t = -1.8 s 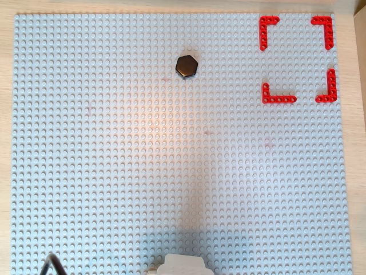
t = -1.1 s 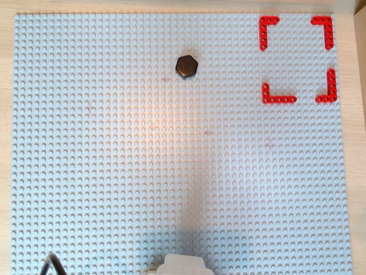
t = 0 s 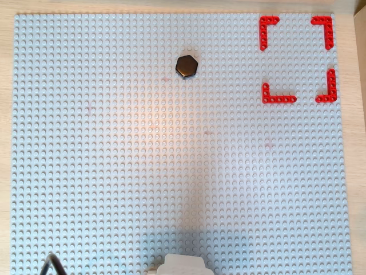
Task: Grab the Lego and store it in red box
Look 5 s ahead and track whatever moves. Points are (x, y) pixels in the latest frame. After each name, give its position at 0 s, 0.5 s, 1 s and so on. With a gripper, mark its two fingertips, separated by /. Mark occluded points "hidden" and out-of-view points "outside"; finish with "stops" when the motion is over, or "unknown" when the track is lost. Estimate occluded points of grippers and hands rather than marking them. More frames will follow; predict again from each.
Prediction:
white robot gripper: outside outside outside (179, 192)/(192, 193) (164, 128)/(180, 127) (149, 64)/(167, 62) (162, 62)/(181, 60) (175, 60)/(196, 57) (174, 62)/(198, 61) (172, 65)/(201, 65) (173, 69)/(202, 69)

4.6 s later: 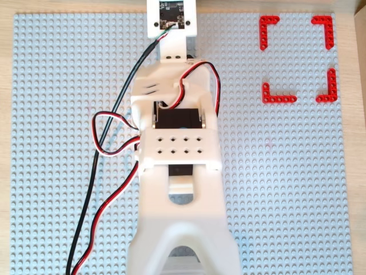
black hexagonal Lego piece: (186, 67) hidden hidden hidden hidden (297, 45) (300, 48) (304, 53) (309, 58) hidden hidden
white robot gripper: (172, 65)/(202, 65) (173, 69)/(201, 69) (174, 71)/(199, 71) (184, 68)/(205, 69) (227, 58)/(249, 62) (270, 48)/(292, 55) (290, 47)/(312, 56) (294, 52)/(315, 61) (298, 57)/(318, 65) (289, 69)/(312, 79) (277, 83)/(299, 93)

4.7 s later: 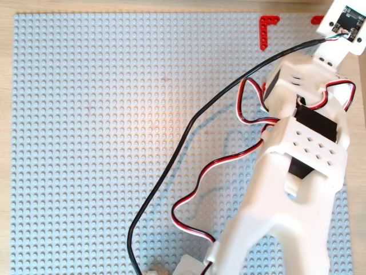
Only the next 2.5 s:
white robot gripper: (284, 74)/(308, 85) (273, 89)/(293, 99) (262, 103)/(278, 112) (256, 112)/(269, 120) outside outside

